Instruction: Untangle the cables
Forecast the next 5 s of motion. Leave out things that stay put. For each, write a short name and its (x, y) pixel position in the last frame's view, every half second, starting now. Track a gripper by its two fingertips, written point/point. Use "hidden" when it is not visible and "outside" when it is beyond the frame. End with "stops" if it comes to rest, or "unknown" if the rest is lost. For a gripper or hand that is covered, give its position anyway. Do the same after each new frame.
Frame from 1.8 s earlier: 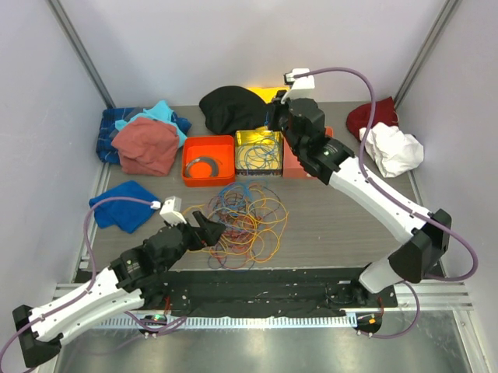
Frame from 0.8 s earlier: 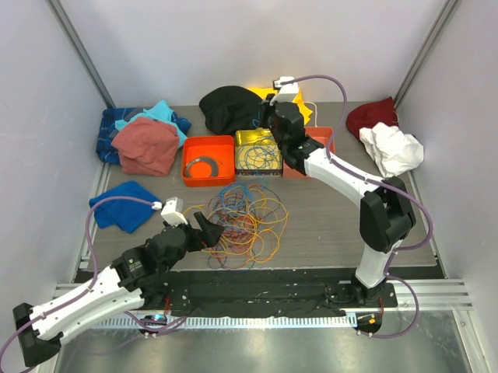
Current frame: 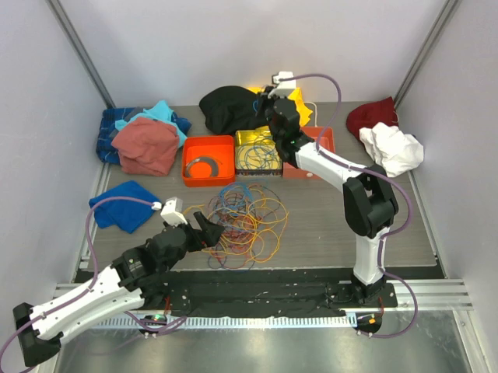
blue cable: (260, 143) (257, 155) stops
blue cable: (240, 200) (240, 200) (240, 200) (240, 200) (240, 200) (240, 200) (240, 200) (240, 200) (240, 200) (241, 199) (246, 190)
blue cable: (236, 197) (236, 197) (236, 197) (236, 197) (236, 197) (236, 197) (236, 197) (236, 197) (236, 197) (237, 195) (244, 188)
robot's left gripper: (201, 231)/(222, 227) (203, 231)/(224, 227) (199, 228)/(221, 224) (198, 223)/(222, 220) (199, 219)/(222, 214) (197, 222)/(220, 217) (198, 226)/(220, 221) stops
robot's right gripper: (260, 94)/(260, 94) (255, 141)/(256, 141) (254, 138)/(271, 137) (257, 201)/(269, 198) (245, 206)/(254, 204) (241, 200)/(249, 199) (246, 197)/(247, 197) (256, 184)/(264, 183) (242, 186)/(251, 183) (242, 187)/(249, 186) (254, 175)/(255, 175)

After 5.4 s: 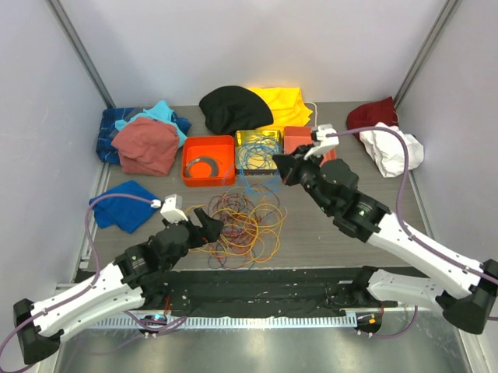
blue cable: (258, 169) (278, 217) (279, 218) (279, 217) (280, 215) (282, 215) (282, 214) (279, 204) (270, 161) (267, 124) (261, 89)
blue cable: (259, 174) (292, 234) (293, 235) (293, 234) (294, 233) stops
robot's left gripper: (200, 227)/(222, 222) (206, 226)/(228, 222) (215, 223)/(239, 221) (217, 221)/(239, 219) (213, 226)/(235, 223) stops
robot's right gripper: (276, 156)/(277, 156) (286, 210)/(298, 209) (280, 207)/(292, 206) (273, 205)/(284, 203) (292, 197)/(304, 197) (300, 209)/(314, 211) (301, 210)/(313, 213) (303, 210)/(303, 210) (298, 147)/(298, 147) (287, 101)/(287, 101) (287, 36)/(287, 36)

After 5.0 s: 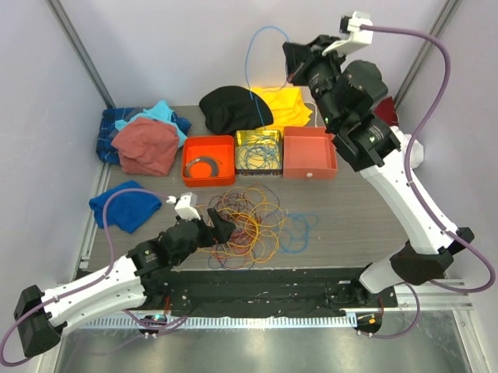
blue cable: (261, 89) (260, 91) (257, 98) (255, 133) (258, 146) (260, 150) (261, 152) stops
yellow-orange cable: (217, 228) (217, 228) (217, 228) (217, 228) (217, 228) (217, 228) (217, 228) (217, 228) (217, 228) (215, 228) (200, 231)
robot's left gripper: (212, 227)/(234, 224) (210, 228)/(232, 225) (199, 229)/(222, 226) (195, 231)/(219, 228) (197, 231)/(221, 228) (198, 232)/(222, 229) (201, 232)/(225, 229) (201, 233)/(225, 229) (202, 232)/(226, 229) (207, 215)/(233, 213) (197, 210)/(220, 203)
robot's right gripper: (287, 44)/(287, 44) (278, 34)/(278, 34) (272, 51)/(272, 51) (266, 103)/(266, 103) (275, 130)/(275, 130) (288, 136)/(288, 136) (279, 132)/(279, 132) (270, 141)/(281, 141) (285, 127)/(301, 129) (284, 194)/(293, 194) (284, 213)/(291, 212)

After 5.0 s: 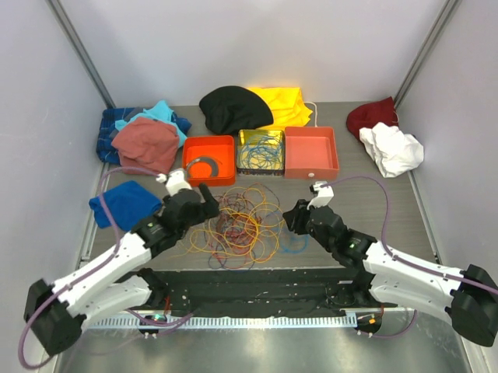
yellow-orange cable: (199, 231) (194, 231) (194, 231) (194, 231) (194, 231) (194, 231) (195, 210) (220, 167) (273, 146) (311, 129) (310, 123)
robot's left gripper: (193, 209)/(215, 202) (174, 224)/(194, 209) (181, 214)/(182, 214) (181, 166)/(188, 161) (176, 226)/(199, 211) (177, 226)/(188, 219) (180, 206)/(180, 206) (220, 164)/(220, 164) (255, 131)/(255, 131) (293, 105)/(293, 105) (303, 108)/(303, 108)
robot's right gripper: (284, 214)/(291, 213) (283, 217)/(290, 216) (286, 218)/(292, 217) (283, 212)/(289, 211) (285, 215)/(292, 214) (286, 218)/(293, 217) (287, 218)/(294, 217) (288, 206)/(295, 206) (313, 196)/(319, 197) (332, 200)/(338, 201) (340, 202)/(345, 203)

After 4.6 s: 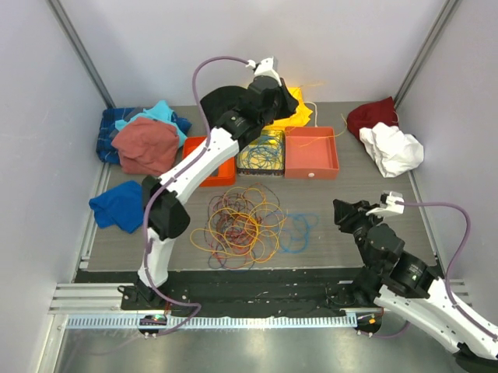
yellow-orange cable: (317, 126) (308, 123) (316, 137) (306, 135) (318, 137) (314, 137) (319, 137) (328, 137) (319, 137) (321, 142) (321, 145)
robot's left gripper: (296, 102)/(296, 101) (308, 109)/(308, 108) (306, 116)/(307, 116) (291, 109)/(291, 109) (315, 119)/(316, 119) (293, 123)/(293, 123) (309, 118)/(310, 118) (320, 137)/(320, 137) (312, 132)/(313, 132) (305, 134)/(323, 132) (249, 132)/(277, 129)
robot's right gripper: (335, 200)/(340, 201) (340, 202)/(345, 204) (343, 202)/(348, 204) stops

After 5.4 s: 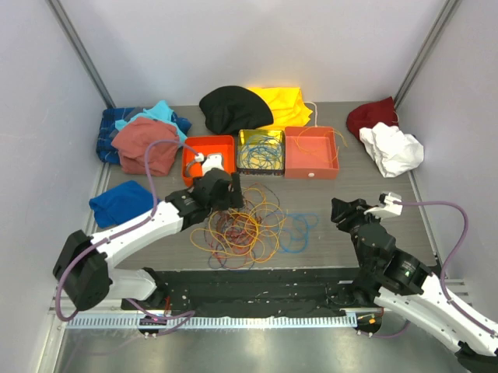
robot's left gripper: (216, 198)/(241, 196) (205, 208)/(228, 202) (201, 211)/(224, 206) (202, 216)/(225, 212) (204, 218)/(228, 214) (207, 219)/(230, 215) (208, 218)/(231, 215) (209, 219)/(232, 216) (211, 221)/(234, 218) stops
robot's right gripper: (334, 199)/(343, 203) (342, 170)/(358, 181) (351, 130)/(354, 141) (345, 129)/(342, 139) (343, 114)/(347, 124) (344, 140)/(356, 148) (343, 150)/(355, 157) (343, 144)/(355, 150) (348, 142)/(348, 142) (339, 121)/(349, 131) (339, 138)/(341, 152)

